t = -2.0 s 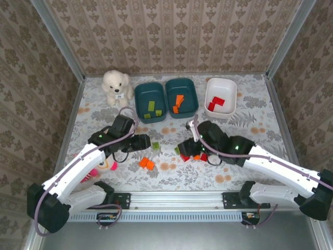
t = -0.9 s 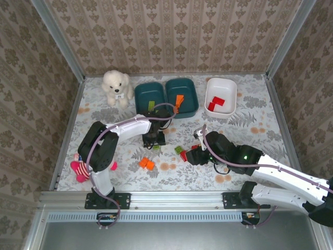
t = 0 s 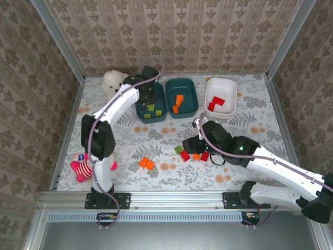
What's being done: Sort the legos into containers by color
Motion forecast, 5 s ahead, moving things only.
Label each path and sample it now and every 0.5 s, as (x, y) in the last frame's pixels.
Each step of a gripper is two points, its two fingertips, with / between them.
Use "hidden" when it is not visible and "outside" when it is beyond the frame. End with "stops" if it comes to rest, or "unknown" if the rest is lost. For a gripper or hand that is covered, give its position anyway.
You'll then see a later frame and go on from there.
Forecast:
small red lego brick: (185, 156) (185, 156) (185, 156) (185, 156) (185, 156) (185, 156) (188, 151) (199, 125) (213, 106) (220, 105) (219, 107)
robot's left gripper: (146, 103)/(151, 102) (143, 102)/(147, 102) (139, 105)/(146, 105) (140, 95)/(150, 94) (130, 91)/(144, 87) (135, 141)/(146, 138) (136, 141)/(147, 137) (143, 139)/(155, 136) (164, 125)/(176, 124) (169, 117)/(181, 116) (167, 116)/(179, 115)
robot's right gripper: (185, 142)/(197, 137) (178, 131)/(190, 127) (180, 129)/(192, 125) (181, 129)/(194, 125) (186, 142)/(198, 138) (180, 155)/(190, 150) (182, 156)/(187, 153) (182, 146)/(187, 144) (216, 100)/(221, 101) (218, 102)/(223, 103) (218, 104)/(224, 106)

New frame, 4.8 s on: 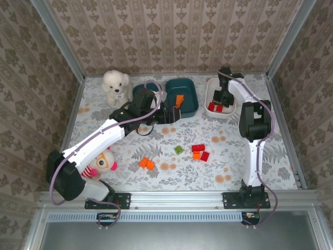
green lego brick: (178, 150) (178, 150) (178, 150) (178, 150) (178, 150) (178, 149) (168, 129) (153, 101) (156, 101) (159, 103) (158, 104)
robot's left gripper: (167, 116)/(179, 115) (166, 116)/(178, 115) (153, 119)/(165, 117) (161, 144)/(174, 141) (172, 149)/(184, 145) (174, 152)/(180, 150) (167, 130)/(173, 129) (152, 95)/(157, 94) (153, 102)/(159, 100) (152, 102)/(161, 99) (144, 84)/(157, 79)
robot's right gripper: (218, 105)/(223, 106) (217, 101)/(226, 103) (205, 84)/(216, 85) (186, 148)/(198, 140) (197, 154)/(210, 145) (199, 154)/(212, 145) (196, 154)/(210, 145) (187, 146)/(201, 137) (190, 140)/(206, 133) (200, 122)/(218, 119) (197, 122)/(215, 122)

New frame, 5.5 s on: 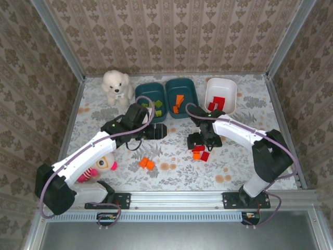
long red lego brick: (198, 148) (199, 144) (200, 140) (215, 107) (219, 94) (218, 90) (220, 94) stops
robot's left gripper: (151, 131)/(165, 131) (151, 133)/(165, 133) (153, 134)/(166, 134) (158, 130)/(172, 130) (160, 128)/(173, 128) (153, 126)/(167, 125) (147, 129)/(161, 128) (133, 149)/(147, 143) (134, 166)/(145, 154) (140, 167)/(147, 159) (145, 144)/(152, 139)
robot's right gripper: (193, 148)/(212, 146) (192, 150)/(207, 148) (193, 146)/(204, 145) (211, 98)/(222, 103) (213, 81)/(222, 87) (217, 89)/(226, 93) (215, 90)/(227, 95) (199, 72)/(214, 76) (179, 135)/(192, 130) (183, 139)/(196, 133) (189, 135)/(203, 130)

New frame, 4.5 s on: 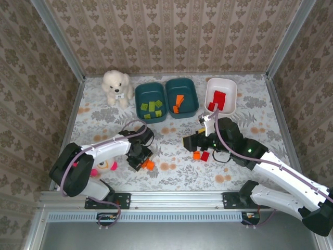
small red lego brick: (205, 156) (205, 156) (205, 156) (205, 156) (205, 156) (205, 156) (205, 156) (205, 156) (205, 156) (209, 145) (223, 99)
orange lego brick: (144, 162) hidden hidden hidden (186, 108) (188, 108) stops
robot's left gripper: (140, 167)/(147, 159) (146, 143)/(152, 138) (171, 101)/(178, 99) (184, 103)/(191, 102) (185, 107)/(193, 107) (182, 102)/(192, 101) (160, 87)/(172, 85) (148, 133)/(158, 133) (144, 138)/(154, 138) (149, 140)/(159, 140) (164, 125)/(175, 124)
robot's right gripper: (183, 139)/(196, 133) (189, 134)/(203, 130) (199, 121)/(214, 119) (209, 122)/(225, 122) (210, 123)/(227, 124) (208, 125)/(225, 125) (206, 132)/(222, 135) (203, 149)/(215, 157) (202, 153)/(211, 159) (206, 145)/(211, 148) (224, 93)/(230, 95)

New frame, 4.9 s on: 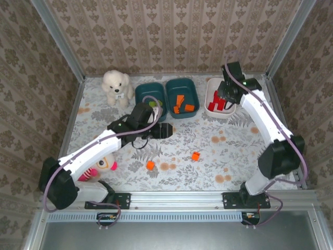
small red lego brick: (223, 99) (225, 101) (226, 104) (229, 108) stops
orange lego brick: (150, 165) (150, 165) (150, 165) (150, 165) (150, 165) (150, 165) (150, 165) (154, 153) (166, 113) hidden hidden
robot's left gripper: (161, 131)/(171, 131) (164, 114)/(174, 113) (160, 112)/(171, 111) (156, 115)/(166, 114) (145, 143)/(158, 141) (144, 159)/(157, 162) (145, 163)/(154, 167) (151, 158)/(155, 160) (167, 103)/(172, 104) (172, 89)/(177, 89) (174, 87)/(178, 87)
robot's right gripper: (223, 93)/(228, 96) (223, 101)/(228, 102) (224, 102)/(230, 102) (222, 101)/(231, 101) (198, 99)/(212, 100) (190, 139)/(203, 138) (192, 137)/(205, 136) (193, 137)/(206, 136) (194, 128)/(208, 128) (199, 125)/(213, 126) (207, 127)/(221, 129)

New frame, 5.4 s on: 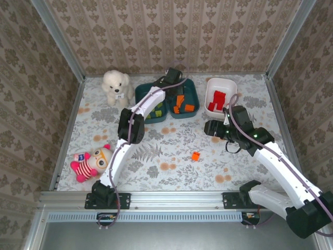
orange lego brick: (196, 156) (196, 156) (196, 156) (195, 156) (195, 155) (193, 143) (188, 112) (186, 100) (187, 102) stops
robot's left gripper: (174, 91)/(180, 90) (170, 84)/(180, 82) (160, 90)/(171, 89) (138, 145)/(150, 144) (137, 147)/(148, 144) (139, 142)/(149, 137) (141, 117)/(150, 110) (142, 107)/(151, 99) (142, 107)/(151, 99) (134, 113)/(145, 106) (122, 136)/(137, 128)
robot's right gripper: (207, 127)/(221, 130) (204, 129)/(218, 132) (196, 147)/(209, 150) (191, 151)/(203, 156) (192, 154)/(200, 158) (189, 136)/(194, 137) (186, 100)/(191, 101) (185, 98)/(190, 98) (183, 99)/(192, 100) (189, 84)/(202, 86) (219, 121)/(239, 125)

